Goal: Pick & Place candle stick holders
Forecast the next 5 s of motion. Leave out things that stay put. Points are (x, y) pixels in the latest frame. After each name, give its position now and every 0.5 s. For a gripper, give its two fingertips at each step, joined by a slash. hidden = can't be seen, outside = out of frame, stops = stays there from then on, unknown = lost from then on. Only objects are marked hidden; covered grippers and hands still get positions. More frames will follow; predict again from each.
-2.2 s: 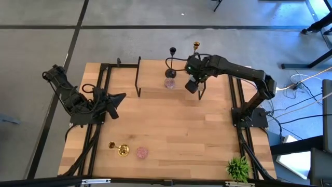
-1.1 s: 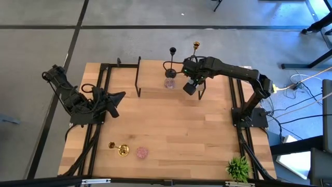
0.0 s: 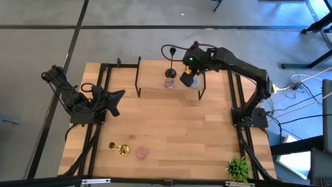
gold candlestick holder: (120, 149) (120, 149) (120, 149) (120, 149) (120, 149) (120, 148) (120, 148) (120, 146) (127, 138) (132, 99) (144, 72)
robot's left gripper: (125, 91)/(125, 91) (127, 94)/(127, 94) (118, 113)/(118, 113) (111, 139)/(111, 139) (111, 154)/(109, 157) (118, 150)/(116, 155) (122, 145)/(121, 151) (122, 146)/(122, 148) (129, 138)/(129, 138) (134, 98)/(134, 99) (146, 71)/(146, 72)
robot's right gripper: (183, 77)/(190, 67) (176, 102)/(178, 91) (181, 124)/(187, 112) (179, 134)/(186, 124) (180, 135)/(187, 126) (177, 136)/(185, 127) (175, 135)/(182, 126) (175, 135)/(182, 126) (175, 135)/(182, 126) (172, 138)/(179, 128) (184, 127)/(191, 115)

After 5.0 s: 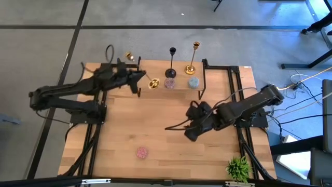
gold candlestick holder: (144, 72) (148, 63) (153, 55) (151, 55) (150, 55) stops
robot's left gripper: (146, 71)/(146, 72) (154, 57)/(154, 57) (153, 55)/(154, 55) (154, 58)/(154, 58) (151, 55)/(151, 55) (150, 55)/(151, 55) (150, 56)/(151, 56) (147, 57)/(149, 59) (143, 69)/(145, 72) (140, 102)/(140, 108) (140, 125)/(138, 134)
robot's right gripper: (184, 127)/(191, 115) (190, 122)/(196, 111) (192, 109)/(199, 99) (191, 108)/(198, 98) (192, 109)/(198, 98) (192, 109)/(198, 98) (192, 109)/(198, 98) (192, 109)/(198, 98) (192, 109)/(198, 99) (191, 110)/(197, 99) (192, 111)/(198, 102)

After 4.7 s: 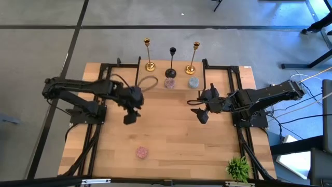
robot's left gripper: (141, 109)/(141, 116) (138, 133)/(136, 143) (138, 146)/(136, 157) (146, 150)/(143, 161) (143, 147)/(143, 158) (146, 148)/(147, 159) (145, 148)/(146, 160) (146, 148)/(147, 160) (144, 146)/(146, 161) (144, 144)/(145, 159) (141, 145)/(141, 159)
robot's right gripper: (191, 110)/(197, 99) (193, 114)/(201, 106) (194, 131)/(202, 123) (198, 139)/(205, 130) (198, 139)/(204, 129) (197, 138)/(203, 128) stops

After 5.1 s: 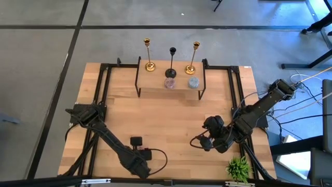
pink glass candle holder: (142, 153) (142, 153) hidden hidden hidden hidden hidden (146, 81) (148, 78) stops
robot's left gripper: (140, 146)/(141, 160) (142, 148)/(141, 163) (144, 148)/(143, 163) (143, 149)/(143, 163) (142, 152)/(142, 162) (145, 137)/(147, 148) (146, 100)/(152, 109) (145, 80)/(149, 89) (147, 76)/(149, 84) stops
robot's right gripper: (196, 137)/(202, 127) (195, 136)/(202, 126) (195, 136)/(201, 126) (195, 136)/(201, 126) (195, 136)/(201, 126) (194, 136)/(201, 126) (196, 139)/(201, 128) (191, 129)/(198, 119) (187, 112)/(195, 104) (187, 110)/(195, 102) (187, 109)/(195, 101)

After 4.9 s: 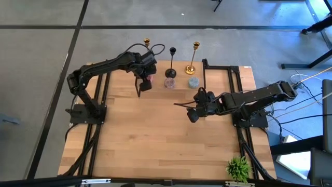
robot's left gripper: (146, 75)/(149, 84) (146, 76)/(150, 85) (147, 76)/(151, 85) (147, 74)/(151, 84) (147, 73)/(151, 83) (147, 73)/(151, 83) (146, 72)/(151, 84) (147, 68)/(152, 81) (152, 73)/(156, 85) (155, 81)/(157, 93) (151, 76)/(151, 76)

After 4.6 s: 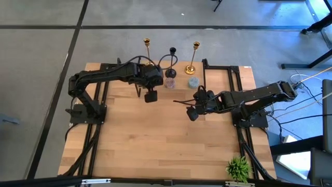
robot's left gripper: (155, 81)/(156, 92) (149, 74)/(149, 74) (147, 73)/(147, 73) (147, 77)/(147, 77) (148, 75)/(148, 75) (148, 76)/(148, 76) (148, 78)/(148, 78) (160, 90)/(160, 90) (167, 92)/(167, 92) (168, 88)/(168, 88) (168, 88)/(168, 88)

